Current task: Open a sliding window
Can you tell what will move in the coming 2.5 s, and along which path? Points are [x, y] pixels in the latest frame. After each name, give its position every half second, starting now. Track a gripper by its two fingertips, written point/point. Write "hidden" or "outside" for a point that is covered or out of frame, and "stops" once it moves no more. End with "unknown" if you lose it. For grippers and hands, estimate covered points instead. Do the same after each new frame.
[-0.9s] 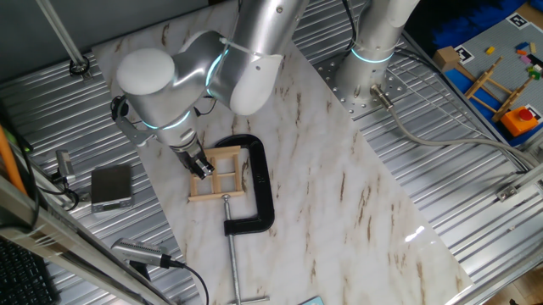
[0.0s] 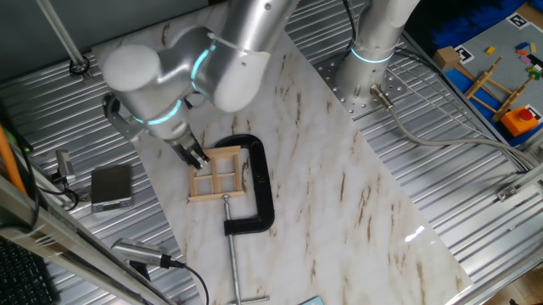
gripper: [197, 163]/[197, 163] [182, 150]/[182, 150] [176, 145]/[176, 145] stops

